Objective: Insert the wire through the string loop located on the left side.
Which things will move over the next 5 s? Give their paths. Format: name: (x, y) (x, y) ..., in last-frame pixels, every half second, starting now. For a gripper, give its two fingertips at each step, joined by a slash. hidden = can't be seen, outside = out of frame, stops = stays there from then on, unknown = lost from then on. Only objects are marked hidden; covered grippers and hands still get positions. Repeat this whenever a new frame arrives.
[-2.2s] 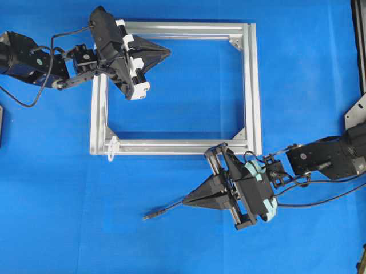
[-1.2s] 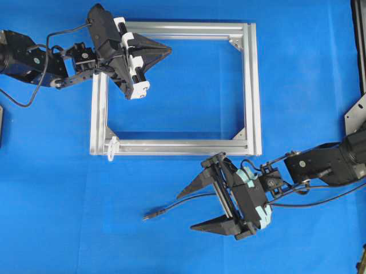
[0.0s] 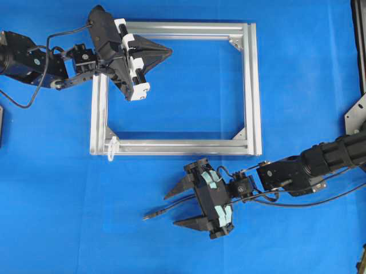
black wire with plug: (255, 201) (254, 204) (253, 204) (253, 204) (253, 204) (253, 204) (253, 204) (254, 190) (255, 176) (249, 173) (243, 174)
robot's right gripper: (174, 227)/(167, 200) (171, 211)/(171, 211) (169, 213)/(169, 212) (170, 212)/(170, 211) (170, 213)/(170, 212) (170, 212)/(170, 211) (170, 212)/(170, 212) (171, 211)/(171, 211) (175, 165)/(175, 164) (173, 151)/(173, 150) (150, 153)/(150, 152)

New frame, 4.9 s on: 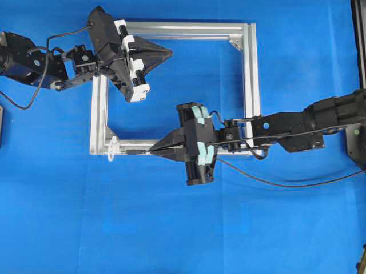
black wire with plug: (243, 174) (240, 174) (239, 174) (239, 174) (239, 174) (239, 174) (236, 173) (228, 173) (222, 175) stops
robot's left gripper: (172, 51)/(173, 54) (172, 52)/(173, 54) (172, 52)/(173, 54) (172, 52)/(173, 54) (172, 51)/(173, 54) (172, 52)/(173, 54) (172, 52)/(173, 54) (172, 52)/(173, 54) (172, 52)/(172, 54) (130, 57)/(131, 59) (92, 56)/(93, 58)
robot's right gripper: (152, 153)/(152, 152) (147, 152)/(147, 151) (145, 152)/(145, 152) (145, 152)/(145, 152) (145, 152)/(145, 152) (145, 152)/(145, 152) (142, 152)/(142, 152) (119, 151)/(119, 150) (114, 151)/(114, 151) stops

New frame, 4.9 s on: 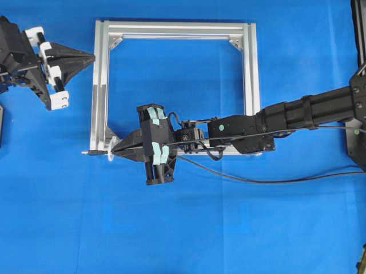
robot's left gripper: (92, 56)/(93, 58) (99, 98)/(100, 100) (93, 138)/(93, 140) (93, 139)/(92, 143) (98, 126)/(90, 166) (105, 134)/(98, 171) (106, 134)/(99, 171) (106, 147)/(103, 159) (105, 150)/(104, 155) (105, 150)/(104, 155) (94, 147)/(93, 153)
robot's right gripper: (114, 151)/(114, 151) (114, 151)/(114, 151) (114, 151)/(114, 151) (114, 151)/(114, 151) (114, 151)/(114, 151) (113, 151)/(113, 151) (113, 151)/(113, 151) (113, 151)/(113, 150) (113, 152)/(113, 151) (115, 170)/(115, 135) (141, 168)/(140, 132)

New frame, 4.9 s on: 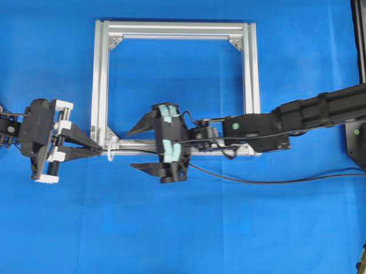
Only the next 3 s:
black wire with plug: (220, 176) (210, 176) (206, 177) (204, 177) (211, 173) stops
robot's left gripper: (99, 149)/(98, 154) (81, 147)/(80, 152) (69, 149)/(68, 154) (67, 149)/(66, 154) (66, 135)/(62, 168) (72, 132)/(65, 166) (64, 116)/(55, 153)
robot's right gripper: (129, 168)/(129, 133) (155, 168)/(154, 131) (155, 168)/(154, 131) (155, 168)/(153, 131) (154, 168)/(153, 131) (151, 166)/(150, 129) (148, 162)/(146, 121)

